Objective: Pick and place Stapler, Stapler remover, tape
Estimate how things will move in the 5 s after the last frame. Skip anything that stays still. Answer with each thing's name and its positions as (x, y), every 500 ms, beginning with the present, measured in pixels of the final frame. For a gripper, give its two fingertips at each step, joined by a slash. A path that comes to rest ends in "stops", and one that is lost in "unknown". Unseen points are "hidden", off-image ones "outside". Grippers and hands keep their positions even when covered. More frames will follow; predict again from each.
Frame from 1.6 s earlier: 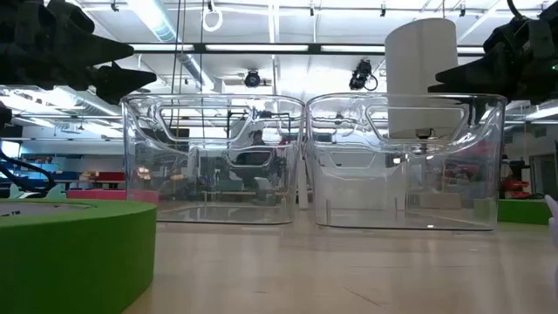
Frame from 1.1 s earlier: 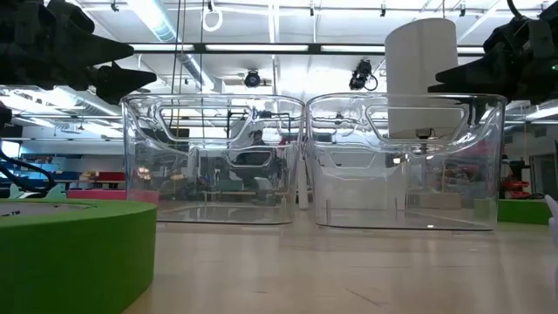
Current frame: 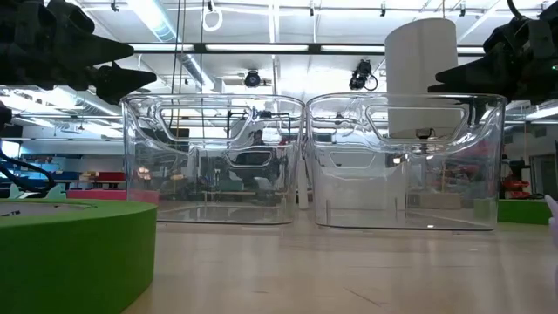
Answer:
green tape roll: (515, 211) (515, 211) (515, 211) (515, 211) (515, 211) (515, 211) (514, 211) (511, 212) (511, 212) (511, 212) (492, 177)
robot's right gripper: (435, 79)/(428, 92) (437, 48)/(429, 64) (445, 84)/(441, 98) (469, 110)/(467, 116) (521, 158)/(516, 161) (523, 194)/(516, 197) (517, 200)/(512, 207) (499, 186)/(494, 196) (513, 192)/(509, 202) (525, 222)/(518, 223) (513, 210)/(510, 210)

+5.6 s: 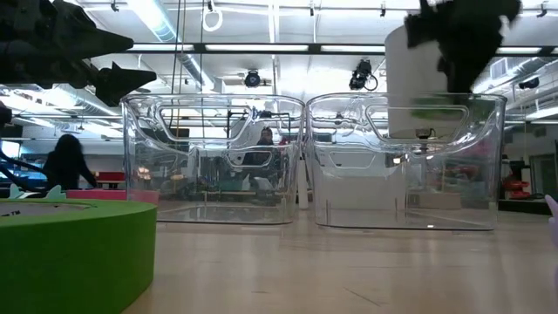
green tape roll: (453, 107) (408, 98) (380, 114) (385, 154) (389, 194) (391, 210) stops
robot's left gripper: (155, 76)/(133, 45) (155, 76)/(133, 45) (155, 76)/(133, 45) (155, 75)/(133, 45) (156, 75)/(137, 45) (157, 85)/(151, 56) (155, 88)/(151, 56) (129, 135)/(148, 127) (104, 172)/(118, 175) (91, 184)/(102, 191) (89, 196)/(97, 202)
robot's right gripper: (455, 107)/(453, 109) (392, 107)/(390, 110) (386, 108)/(383, 111) (392, 118)/(382, 128) (364, 128)/(355, 130) (332, 122)/(329, 121) (328, 120)/(325, 119) (323, 117)/(321, 117) stops

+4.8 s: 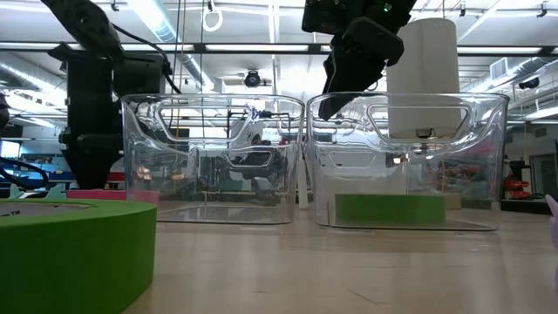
pink tape roll: (112, 200) (111, 200) (142, 144) (182, 75) (208, 28) (215, 29) (215, 26) (217, 24) (220, 27) (249, 40) (316, 65)
robot's left gripper: (87, 191)/(96, 199) (95, 198)/(98, 200) (109, 149)/(111, 151) (182, 54)/(185, 55) (197, 20)/(201, 21) (203, 18)/(207, 21) (200, 16)/(205, 19) (202, 16)/(207, 18) (206, 18)/(210, 20) (204, 19)/(216, 24) (196, 18)/(206, 24)
robot's right gripper: (322, 116)/(319, 116) (322, 116)/(319, 116) (319, 115)/(317, 114) (251, 59)/(263, 62) (228, 11)/(240, 29) (228, 12)/(240, 31) (229, 20)/(241, 38) (233, 18)/(246, 36) (235, 12)/(243, 27) (241, 30)/(245, 36) (325, 41)/(326, 48)

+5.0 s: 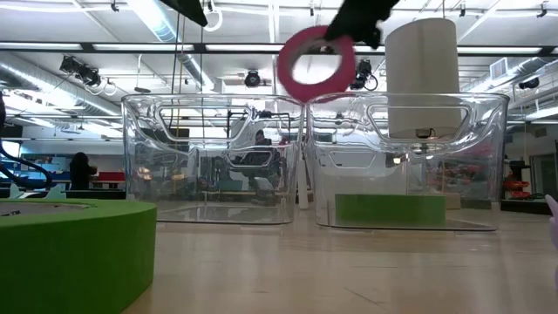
green tape roll: (391, 210) (391, 210) (391, 210) (388, 210) (381, 209) stops
pink tape roll: (316, 65) (366, 97) (383, 124) (383, 146) (384, 174) (369, 182) (363, 183) stops
clear plastic bin: (407, 160) (407, 160) (407, 160) (406, 161) (396, 162) stops
robot's left gripper: (196, 18)/(206, 24) (198, 22)/(207, 26) (199, 22)/(207, 27) (199, 23)/(208, 27) (199, 23)/(208, 27) (199, 24)/(208, 28) (173, 80)/(182, 85) (156, 135)/(166, 138) (143, 154)/(159, 159) (143, 185)/(159, 190) (155, 193)/(161, 194)
robot's right gripper: (325, 41)/(326, 48) (377, 61)/(377, 72) (390, 94)/(389, 106) (386, 115)/(385, 125) (389, 138)/(391, 155) (368, 104)/(369, 118) (347, 56)/(345, 71) (349, 29)/(343, 46) (349, 21)/(343, 38) stops

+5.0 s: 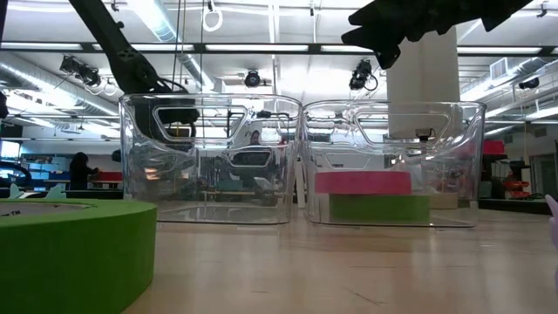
robot's left gripper: (155, 193)/(161, 194) (161, 188)/(161, 188) (166, 161)/(166, 161) (168, 182)/(180, 183) (173, 194)/(184, 197) (179, 197)/(179, 197) (181, 197)/(182, 197) (197, 183)/(198, 183) (248, 116)/(249, 115) (247, 119)/(248, 119) (246, 121)/(247, 120)
robot's right gripper: (349, 20)/(342, 38) (346, 25)/(341, 41) (346, 26)/(341, 42) (346, 26)/(341, 42) (346, 26)/(341, 42) (346, 26)/(341, 42) (346, 29)/(341, 45) (347, 85)/(353, 92) (356, 106)/(365, 111) (356, 135)/(366, 136) (342, 142)/(346, 143)

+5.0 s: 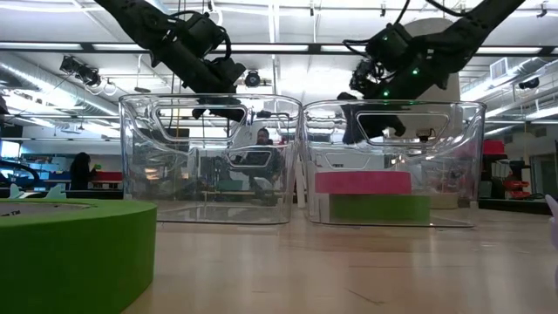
green tape roll: (379, 208) (379, 208) (379, 208) (383, 208) (383, 208) (383, 208) (387, 209) (391, 210) (391, 210) (401, 213) (401, 213)
pink tape roll: (363, 183) (363, 183) (363, 183) (366, 182) (366, 182) (366, 182) (369, 182) (371, 181) (371, 181) (380, 181) (380, 181)
clear plastic bin: (393, 162) (393, 162) (393, 162) (397, 161) (397, 161) (397, 161) (402, 160) (407, 158) (408, 157) (418, 153) (418, 153)
robot's left gripper: (246, 121)/(247, 120) (242, 126)/(243, 126) (241, 127)/(242, 127) (240, 128)/(240, 128) (239, 129)/(240, 129) (239, 129)/(240, 129) (239, 129)/(240, 129) (237, 131)/(238, 131) stops
robot's right gripper: (342, 142)/(346, 143) (343, 164)/(346, 164) (357, 179)/(367, 178) (354, 190)/(368, 188) (349, 186)/(361, 186) (350, 187)/(362, 188) (364, 191)/(376, 190) (367, 197)/(379, 196) (368, 206)/(375, 205) (360, 199)/(360, 199) (339, 182)/(339, 182)

